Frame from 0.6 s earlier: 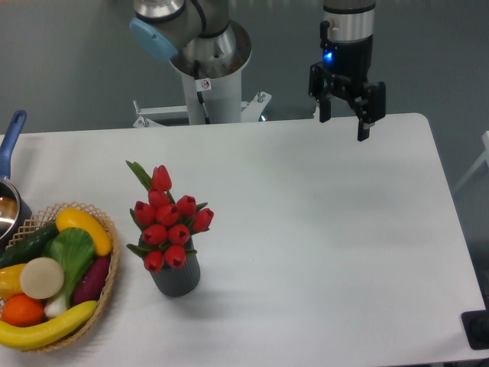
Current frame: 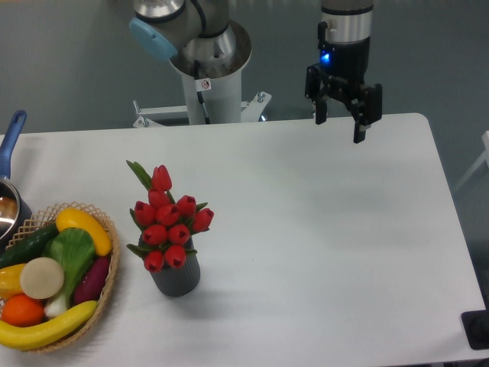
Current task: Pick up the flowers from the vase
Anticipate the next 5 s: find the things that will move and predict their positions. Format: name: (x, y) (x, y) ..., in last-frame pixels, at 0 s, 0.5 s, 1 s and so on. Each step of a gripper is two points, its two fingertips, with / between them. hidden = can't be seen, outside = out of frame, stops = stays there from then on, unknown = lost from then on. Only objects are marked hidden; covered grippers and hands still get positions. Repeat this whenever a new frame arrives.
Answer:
gripper: (357, 140)/(321, 123) (351, 147)/(310, 133) (315, 187)/(273, 170) (273, 211)/(234, 187) (232, 216)/(198, 187) (206, 228)/(176, 194) (194, 238)/(167, 202) (187, 251)/(161, 213) (178, 257)/(154, 219) (169, 254)/(154, 230) (167, 249)/(156, 232)

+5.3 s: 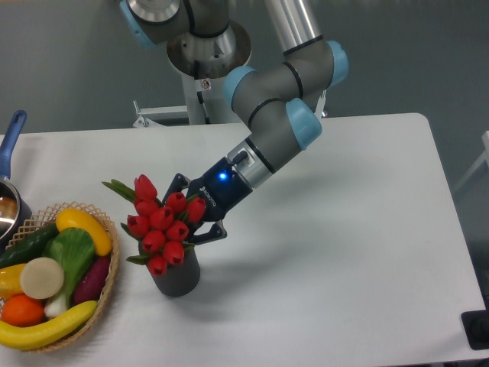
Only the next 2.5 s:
red tulip bouquet: (163, 226) (162, 214) (171, 189) (179, 164) (246, 148) (302, 139)
gripper: (167, 248)/(156, 231) (164, 236)/(152, 218) (169, 223)/(154, 205) (178, 196)/(162, 179) (228, 175)/(208, 161) (324, 168)/(302, 157)

